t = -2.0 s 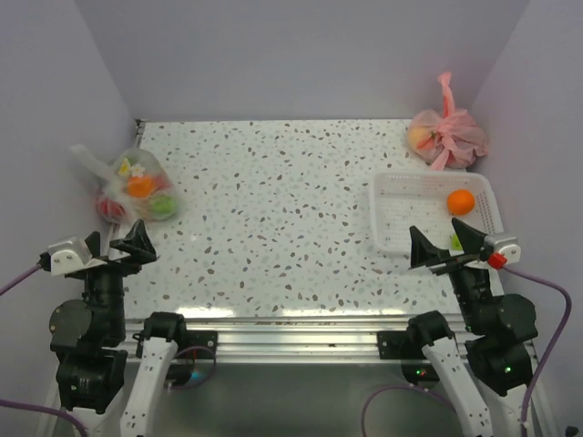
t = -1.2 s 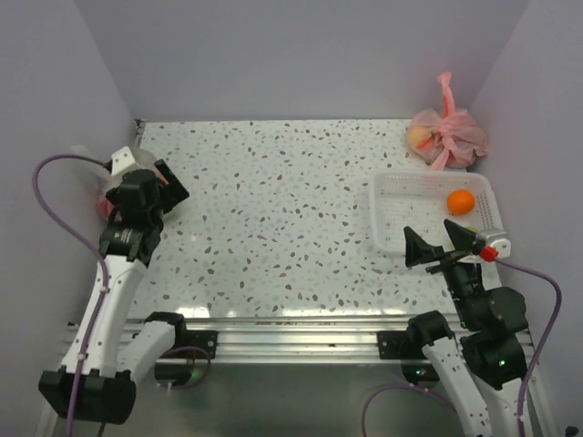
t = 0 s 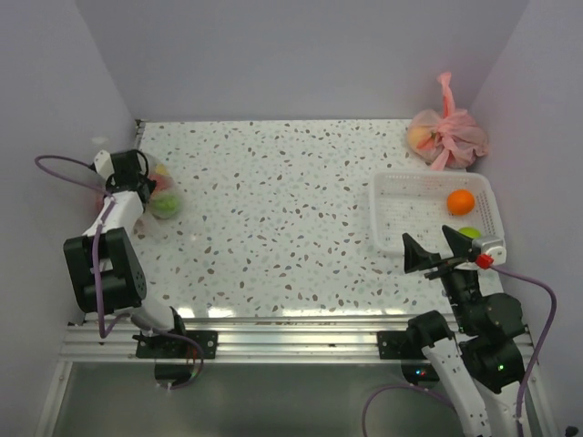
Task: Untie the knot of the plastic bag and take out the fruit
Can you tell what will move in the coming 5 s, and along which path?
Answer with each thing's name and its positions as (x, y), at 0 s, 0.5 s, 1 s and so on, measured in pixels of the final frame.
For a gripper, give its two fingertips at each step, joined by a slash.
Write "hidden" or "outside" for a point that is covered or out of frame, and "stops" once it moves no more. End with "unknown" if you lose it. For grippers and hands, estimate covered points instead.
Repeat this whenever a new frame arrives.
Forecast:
clear printed plastic bag: (139, 188) (194, 191) (251, 207) (298, 247) (301, 249) (302, 249) (308, 247) (306, 248) (306, 248) (293, 239) (287, 239)
orange: hidden (199, 214) (232, 230) hidden (275, 256) (275, 256) (287, 255) (283, 255) (283, 255) (278, 256) (274, 259)
light green fruit: (165, 205) (218, 199) (264, 230) (306, 283) (307, 282) (307, 282) (318, 277) (315, 279) (315, 279) (329, 266) (325, 265)
red fruit: hidden hidden hidden (269, 227) hidden (276, 226) (283, 228) (278, 235) (278, 236) (258, 238) (250, 241)
dark green melon: hidden hidden hidden hidden hidden hidden (303, 221) (303, 221) (303, 221) (285, 227) (276, 232)
red apple: (160, 182) (206, 184) (265, 204) (322, 249) (319, 252) hidden hidden hidden hidden (315, 244) hidden
robot's left gripper: (142, 192)/(146, 187) (193, 178)/(193, 178) (258, 203)/(258, 203) (299, 257)/(317, 261) (279, 222)/(306, 224) (252, 231)/(276, 228) (262, 230)/(284, 228) (276, 224)/(295, 219) (287, 219)/(287, 219) (238, 203)/(238, 203) (237, 206)/(237, 206)
robot's right gripper: (405, 232)/(442, 224) (398, 229)/(435, 218) (355, 213)/(384, 198) (329, 239)/(355, 228) (308, 239)/(336, 223) (286, 257)/(311, 237) (322, 250)/(322, 250) (315, 253)/(315, 253) (317, 253)/(317, 253) (340, 235)/(340, 235) (289, 235)/(307, 213)

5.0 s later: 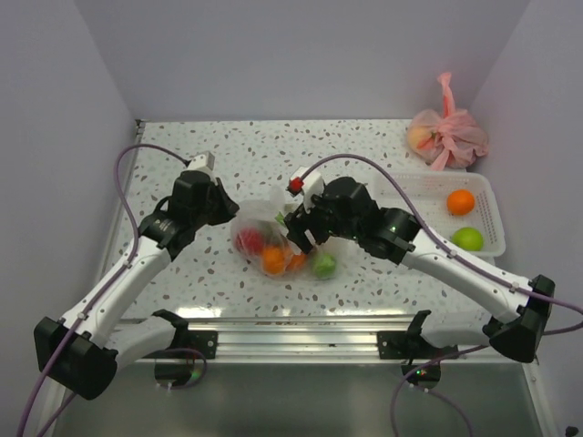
clear printed plastic bag: (287, 239) (285, 239) (282, 233) (278, 228) (277, 227) (279, 228) (280, 227) (275, 225) stops
orange: (274, 259) (272, 260) (270, 258) (264, 257) (264, 259) (264, 259) (263, 257) (259, 249) stops
orange: (294, 259) (291, 259) (291, 254) (287, 250) (287, 249) (287, 250) (286, 250) (281, 246) (282, 246) (283, 247) (287, 248)
light green fruit: (324, 265) (323, 264) (324, 257) (318, 249) stops
red fruit: (250, 241) (248, 242) (245, 244) (239, 245) (239, 245) (238, 245) (237, 245) (232, 238) stops
dark green melon: (275, 232) (272, 233) (273, 229) (269, 225) (269, 225) (269, 225) (268, 224) (264, 219) (264, 218) (265, 219) (269, 221)
red apple: hidden hidden (305, 239) (297, 237) (296, 238) (296, 239) (295, 239) (293, 234) (293, 232) stops
robot's left gripper: (237, 206)/(237, 206) (236, 208)/(236, 208) (224, 205)/(224, 205) (202, 214)/(213, 211) (216, 189)/(248, 192) (235, 200)/(267, 208) (217, 200)/(239, 201) (213, 193)/(213, 193) (217, 190)/(217, 190) (215, 204)/(215, 204) (217, 212)/(217, 212)
robot's right gripper: (289, 235)/(307, 213) (290, 246)/(294, 240) (325, 215)/(325, 215) (340, 220)/(340, 220) (331, 219)/(331, 219) (332, 220)/(332, 220) (340, 225)/(340, 225) (337, 225)/(347, 220) (298, 188)/(334, 182) (298, 199)/(324, 196) (334, 217)/(334, 217)

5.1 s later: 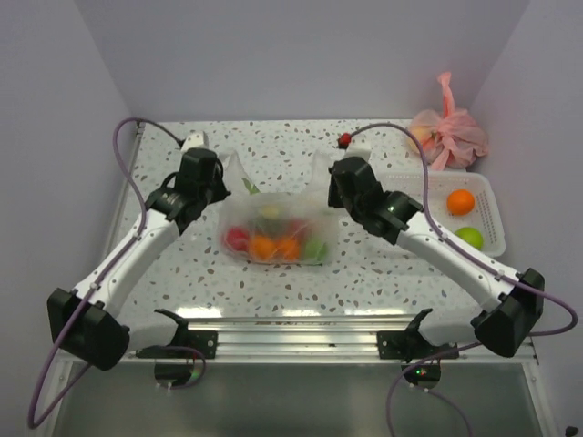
clear printed plastic bag: (278, 223) (275, 184) (281, 218) (282, 214) (280, 211) (279, 210) (280, 210) (282, 210) (285, 210) stops
orange: (261, 247) (272, 212) (270, 246) (271, 238) (272, 232) (273, 231) (274, 231) (275, 232) stops
orange: (288, 249) (295, 213) (296, 240) (295, 234) (296, 226) (297, 222) (297, 221) stops
light green fruit: (314, 249) (319, 213) hidden hidden hidden hidden hidden hidden hidden hidden hidden
red fruit: (237, 239) (246, 210) (248, 218) (254, 222) (258, 224) (259, 224) (261, 225) (262, 226) stops
dark green melon: (270, 221) (271, 185) (273, 200) (271, 198) (272, 197) (272, 196) (272, 197) (272, 198) (274, 199) (276, 202) hidden
red apple: (297, 229) (296, 200) (302, 205) hidden (302, 200) (301, 200) (300, 199) (301, 199) (302, 200) (302, 199) hidden
robot's left gripper: (223, 186)/(223, 186) (219, 183)/(219, 183) (236, 234)/(236, 234) (239, 226)/(239, 226) (234, 221)/(234, 221) (231, 221)/(231, 221) (235, 220)/(235, 220) (238, 226)/(238, 226) (211, 215)/(238, 204) (238, 172)/(272, 186) (260, 187)/(284, 211)
robot's right gripper: (333, 187)/(333, 187) (325, 159)/(325, 159) (329, 239)/(351, 232) (294, 204)/(326, 192) (319, 260)/(334, 253) (312, 235)/(340, 227) (304, 221)/(335, 227) (318, 236)/(323, 238) (329, 233)/(329, 233) (326, 223)/(326, 223) (325, 225)/(325, 225)

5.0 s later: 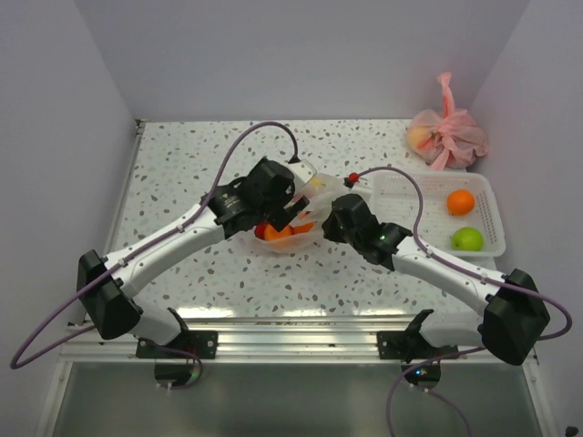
orange: (302, 223) (303, 219) (304, 216) (302, 218) (303, 213) (305, 211) (307, 226) (309, 235) stops
light green fruit: hidden hidden hidden hidden hidden (312, 187) hidden (322, 219) hidden (332, 227) hidden
dark green melon: hidden hidden (265, 201) (265, 202) (266, 202) (270, 202) (274, 206) stops
red apple: hidden hidden (293, 198) (294, 198) (295, 197) (297, 195) (304, 204) (307, 213) (307, 213) hidden hidden
robot's left gripper: (258, 187)/(283, 212) (206, 183)/(225, 189) (210, 198)/(225, 200) (215, 200)/(231, 202) (232, 224)/(234, 225) (240, 232)/(240, 232) (242, 221)/(242, 221) (233, 215)/(233, 215) (229, 216)/(229, 216) (228, 213)/(228, 213) (225, 212)/(225, 212)
robot's right gripper: (325, 225)/(325, 225) (337, 227)/(337, 227) (319, 213)/(349, 209) (289, 200)/(317, 176) (327, 171)/(349, 162) (324, 164)/(356, 154) (317, 158)/(351, 140) (310, 196)/(337, 178) (306, 221)/(326, 200) (287, 209)/(305, 183) (301, 215)/(306, 206)

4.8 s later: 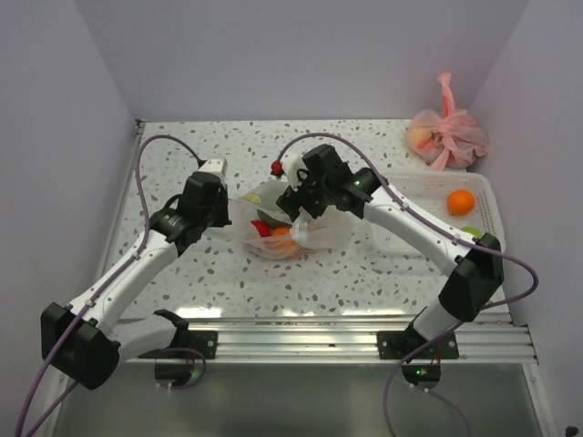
clear printed plastic bag: (286, 220) (282, 211) (281, 208) (281, 208) (281, 211) (281, 217) (281, 217) (284, 220) stops
dark green melon: (275, 210) (269, 206) stops
red apple: hidden (305, 202) (294, 198) (294, 200) hidden (300, 202) hidden (303, 202) hidden hidden (306, 206)
robot's left gripper: (226, 211)/(226, 211) (222, 203)/(222, 203) (227, 207)/(227, 207) (229, 209)/(229, 209) (229, 220)/(229, 220) (231, 231)/(231, 231) (233, 227)/(233, 227) stops
robot's right gripper: (293, 219)/(308, 196) (295, 179)/(295, 179) (289, 162)/(315, 144) (281, 135)/(303, 117) (266, 227)/(281, 211) (312, 257)/(329, 246) (269, 217)/(287, 205) (290, 270)/(310, 256) (277, 254)/(298, 239) (268, 248)/(292, 230) (268, 251)/(289, 231)

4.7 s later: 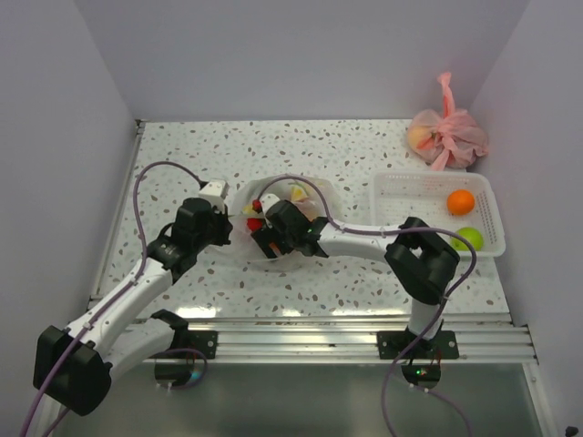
orange: (277, 242) (277, 241) hidden hidden hidden (404, 220) stops
robot's right gripper: (268, 251)/(290, 232) (269, 245)/(287, 230) (269, 232)/(282, 222) (261, 199)/(275, 186) (382, 174)/(401, 175) (400, 211)/(422, 218) (374, 190)/(406, 194) (278, 202)/(304, 183) (259, 247)/(272, 237) (246, 238)/(269, 227) (235, 231)/(262, 221)

